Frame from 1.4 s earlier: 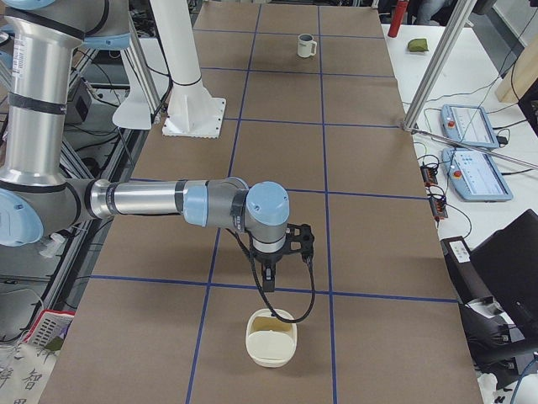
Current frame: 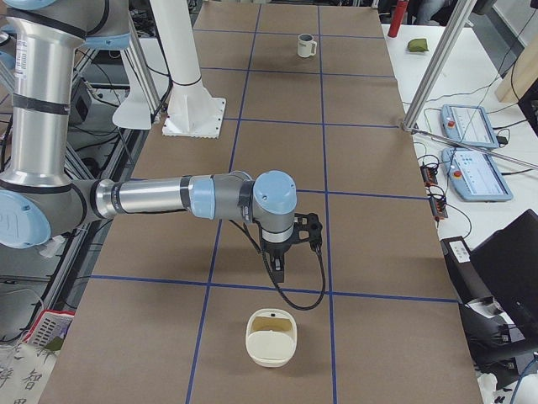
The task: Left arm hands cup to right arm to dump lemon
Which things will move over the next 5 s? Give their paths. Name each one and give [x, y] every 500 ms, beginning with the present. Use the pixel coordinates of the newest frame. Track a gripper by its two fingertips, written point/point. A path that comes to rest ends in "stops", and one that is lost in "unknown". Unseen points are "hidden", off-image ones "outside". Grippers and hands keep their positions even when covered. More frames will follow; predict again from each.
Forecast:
white mug: [306, 46] [306, 46] [306, 46] [306, 46] [306, 46] [306, 46] [306, 46] [312, 43] [323, 39] [333, 34] [337, 40]
robot's left gripper: outside/[312, 3] [311, 17]/[310, 24] [306, 30]/[305, 37] [306, 33]/[305, 40] [307, 36]/[306, 43] [306, 39]/[306, 44] [306, 42]/[306, 45] [310, 37]/[310, 37] [323, 25]/[323, 25] [332, 23]/[332, 23] [329, 41]/[329, 41]
robot's right gripper: [277, 246]/[279, 276] [279, 241]/[282, 271] [280, 240]/[283, 269] [280, 239]/[284, 269] [280, 239]/[284, 269] [281, 239]/[285, 268] [281, 237]/[285, 267] [288, 230]/[293, 259] [298, 216]/[306, 243] [317, 175]/[325, 199] [331, 132]/[340, 152]

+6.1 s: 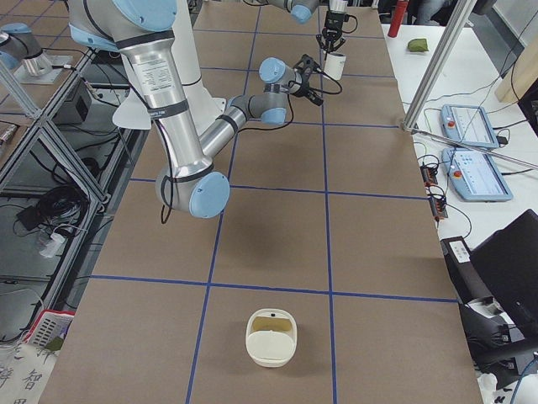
white mug: [335, 66] [330, 73] [326, 81] [323, 84] [321, 86] [319, 87] [316, 87] [312, 87] stops
robot's left gripper: [326, 64]/[327, 64] [322, 72]/[323, 73] [317, 79]/[318, 79] [315, 80]/[316, 80] [313, 81]/[314, 81] [310, 82]/[310, 83] [307, 81]/[308, 82] [304, 80]/[305, 80] stops
robot's right gripper: [307, 89]/[321, 101] [298, 81]/[312, 93] [297, 81]/[311, 92] [299, 84]/[314, 94] stops

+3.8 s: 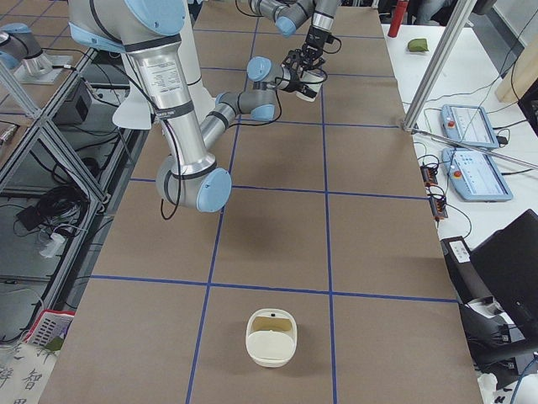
white mug: [310, 87] [310, 87] [309, 87] [309, 89] [312, 94] [315, 100] [320, 127] [325, 156] [322, 188] [306, 228] [290, 251]
robot's left gripper: [302, 81]/[303, 82] [301, 81]/[301, 81] [300, 81]/[301, 81] [296, 77]/[302, 79] [291, 69]/[310, 76] [306, 63]/[324, 67] [315, 60]/[330, 62] [318, 59]/[331, 62] stops
robot's right gripper: [301, 85]/[316, 95] [301, 85]/[315, 95] [301, 85]/[315, 94] [302, 86]/[315, 95] [302, 88]/[315, 97] [307, 99]/[320, 109] [326, 118]/[337, 128] [336, 150]/[346, 161] [314, 187]/[322, 204] [299, 227]/[303, 251] [285, 247]/[284, 275]

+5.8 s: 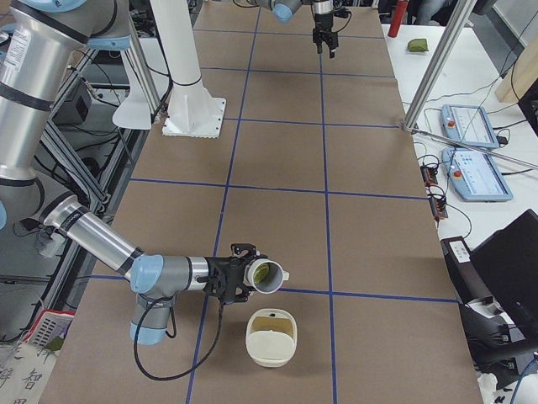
white mug: [266, 274] [267, 275] [269, 275] [268, 284] [266, 283] [264, 282] [265, 284] [269, 293] [272, 293] [274, 293] [276, 292]
robot's right gripper: [267, 258]/[263, 287] [271, 258]/[265, 283] [273, 259]/[265, 281] [275, 268]/[265, 287] [275, 273]/[264, 289] [274, 271]/[261, 281] [271, 275]/[258, 282] [278, 286]/[265, 291] [286, 292]/[273, 292] [291, 291]/[277, 285] [288, 291]/[274, 281]

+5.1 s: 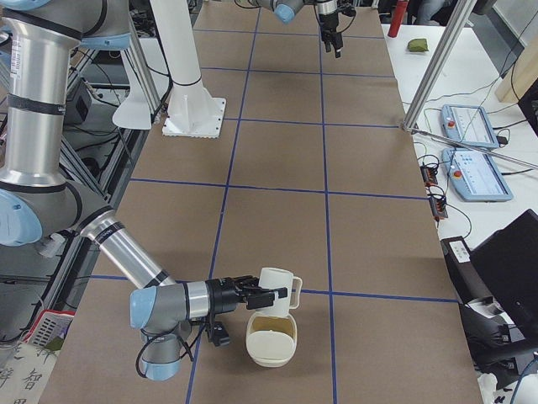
white mug: [277, 292] [274, 289] [271, 286] [267, 285] [263, 286] [258, 288] [274, 279] [313, 246] [348, 203] [355, 179] [361, 154]
robot's right gripper: [287, 290]/[273, 280] [283, 288]/[270, 275] [281, 285]/[268, 274] [276, 278]/[265, 277] [269, 271]/[262, 281] [261, 269]/[258, 291] [272, 267]/[271, 298] [312, 233]/[312, 266] [352, 192]/[354, 223] [372, 186]/[378, 208] [355, 151]/[364, 166]

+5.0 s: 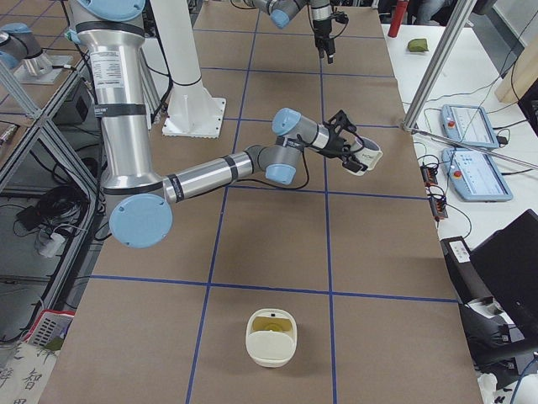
white mug: [362, 156] [345, 135] [328, 115] [323, 105] [322, 100] stops
robot's left gripper: [322, 62]/[330, 66] [320, 63]/[328, 67] [318, 63]/[327, 67] [318, 64]/[328, 67] [319, 75]/[329, 77] [321, 83]/[330, 86] [317, 90]/[324, 92] [316, 93]/[322, 95] stops
robot's right gripper: [357, 154]/[366, 169] [332, 123]/[339, 133] [321, 111]/[328, 119] [319, 104]/[327, 110] stops

